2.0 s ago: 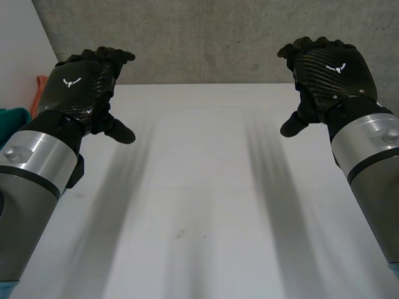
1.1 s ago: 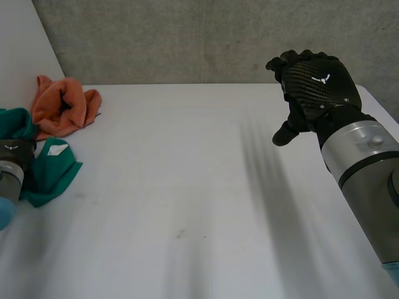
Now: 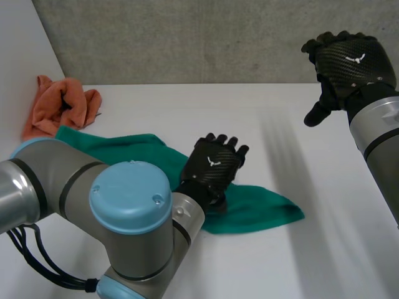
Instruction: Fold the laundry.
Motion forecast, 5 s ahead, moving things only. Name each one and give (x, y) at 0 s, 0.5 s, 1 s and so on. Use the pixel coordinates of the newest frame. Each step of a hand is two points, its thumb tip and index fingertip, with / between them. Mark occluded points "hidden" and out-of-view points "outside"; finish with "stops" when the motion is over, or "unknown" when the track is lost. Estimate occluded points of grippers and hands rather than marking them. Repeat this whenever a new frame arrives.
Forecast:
green towel: (163, 182) (160, 181) (160, 181) (170, 177) (198, 168) (195, 102) (202, 79) (200, 153) (200, 166) (206, 158) (212, 150)
left robot hand: (222, 211)/(246, 149) (112, 204)/(123, 162) (81, 216)/(92, 179) (89, 202)/(98, 173) (89, 159)/(95, 136) (70, 113)/(80, 86) outside (103, 204)/(117, 174) (116, 211)/(130, 172) (120, 193)/(127, 161) (96, 162)/(108, 134)
right robot hand: (308, 123)/(304, 49) (286, 197)/(264, 146) (271, 212)/(256, 179) (279, 185)/(264, 159) (289, 158)/(277, 134) (324, 110)/(310, 83) outside (292, 207)/(276, 175) (299, 204)/(285, 172) (312, 193)/(301, 164) (328, 163)/(314, 133)

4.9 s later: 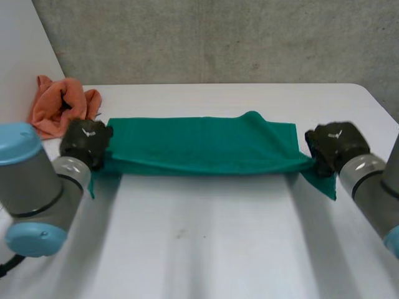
green towel: (209, 148) (224, 157) (221, 31) (217, 116) (214, 182) (217, 174) (219, 174) (221, 174) (226, 175) (223, 177) (208, 180)
left robot hand: (100, 164)/(110, 137) (80, 153)/(100, 120) outside outside (83, 210)/(103, 185) (121, 145)/(131, 125) (122, 152)/(136, 112) (120, 182)/(135, 130) (117, 178)/(131, 125) (117, 175)/(131, 120) (123, 173)/(137, 117)
right robot hand: (322, 172)/(310, 141) (353, 130)/(330, 100) outside outside (347, 223)/(319, 197) (321, 155)/(311, 133) (326, 153)/(318, 108) (319, 203)/(308, 173) (272, 171)/(254, 142) (235, 157)/(213, 130) (213, 173)/(191, 145)

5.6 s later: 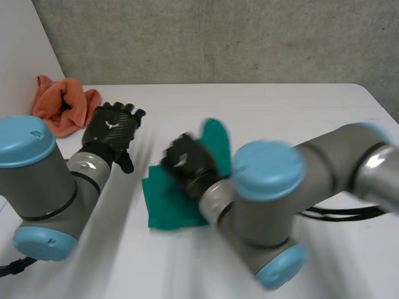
green towel: (190, 184) (188, 187) (185, 191) (184, 192) (184, 192) (183, 191) (183, 184) (182, 174) (282, 119) (343, 116) (359, 122)
left robot hand: (129, 170)/(143, 113) (143, 188)/(154, 134) (157, 207)/(165, 155) (158, 204)/(168, 149) (152, 187)/(166, 124) (146, 170)/(164, 100) (142, 167)/(159, 96) (137, 167)/(154, 97) (141, 168)/(157, 101) (149, 173)/(167, 107) (149, 171)/(166, 105)
right robot hand: (185, 191)/(165, 164) (195, 199)/(178, 165) (204, 207)/(191, 165) (211, 215)/(198, 169) (214, 222)/(200, 174) (218, 230)/(203, 180) (217, 208)/(200, 167) (214, 179)/(196, 150) (305, 125)/(294, 100) (369, 126)/(359, 98) (382, 113)/(379, 77)

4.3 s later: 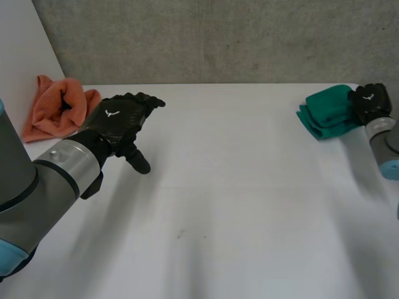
green towel: (333, 112) (359, 122) stops
left robot hand: (147, 171)/(163, 104) (153, 176)/(171, 110) (143, 163)/(159, 96) (123, 150)/(135, 83) (58, 114)/(56, 60) (66, 110)/(62, 80) (66, 102)/(67, 78) (59, 107)/(64, 71) (58, 120)/(59, 86) (58, 112)/(62, 87) (62, 121)/(69, 86)
right robot hand: (359, 121)/(350, 96) (383, 133)/(373, 102) (381, 83)/(388, 39) (284, 108)/(274, 41) (248, 214)/(226, 154) (249, 213)/(227, 154) (249, 212)/(227, 154) (248, 212)/(227, 153) (250, 211)/(228, 153) (254, 209)/(231, 151) (254, 208)/(232, 151)

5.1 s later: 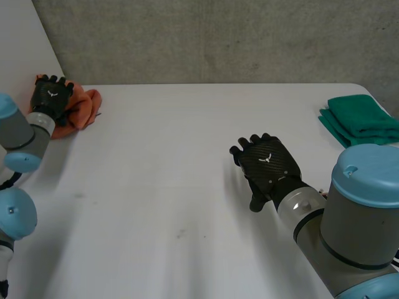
orange towel: (62, 110) (62, 109) (75, 108) (118, 112) (119, 118) (121, 129) (117, 147) (117, 147) (158, 180) (191, 206) (192, 207)
left robot hand: (64, 123)/(71, 86) (66, 121)/(74, 95) (87, 102)/(94, 80) (115, 74)/(120, 51) (118, 74)/(122, 54) (127, 84)/(130, 65) (123, 137)/(127, 118) (119, 148)/(123, 128) (200, 212)/(216, 176) (243, 242)/(265, 190) (148, 154)/(154, 88)
right robot hand: (254, 208)/(232, 151) (260, 201)/(239, 145) (261, 200)/(241, 142) (262, 201)/(242, 143) (262, 201)/(242, 143) (262, 201)/(242, 143) (262, 202)/(242, 145) (261, 205)/(239, 147) (291, 181)/(276, 124) (313, 160)/(304, 103) (305, 148)/(295, 86)

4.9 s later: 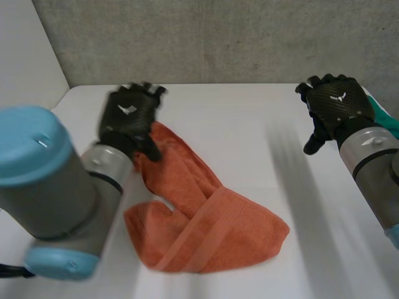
orange towel: (192, 207) (192, 207) (192, 207) (192, 207) (192, 207) (192, 207) (192, 207) (192, 207) (196, 191) (204, 184) (212, 180)
left robot hand: (156, 156)/(163, 91) (115, 143)/(119, 77) (135, 138)/(139, 68) (139, 138)/(142, 67) (142, 138)/(144, 67) (144, 139)/(145, 68) (143, 139)/(143, 68) (134, 136)/(134, 66) (132, 138)/(133, 68) (128, 147)/(133, 90) (124, 159)/(134, 117)
right robot hand: (308, 151)/(298, 90) (291, 139)/(284, 73) (282, 132)/(274, 64) (276, 134)/(266, 65) (269, 135)/(257, 67) (265, 137)/(250, 69) (263, 140)/(248, 71) (210, 255)/(168, 205) (246, 215)/(220, 181) (249, 196)/(228, 164) (236, 194)/(214, 162)

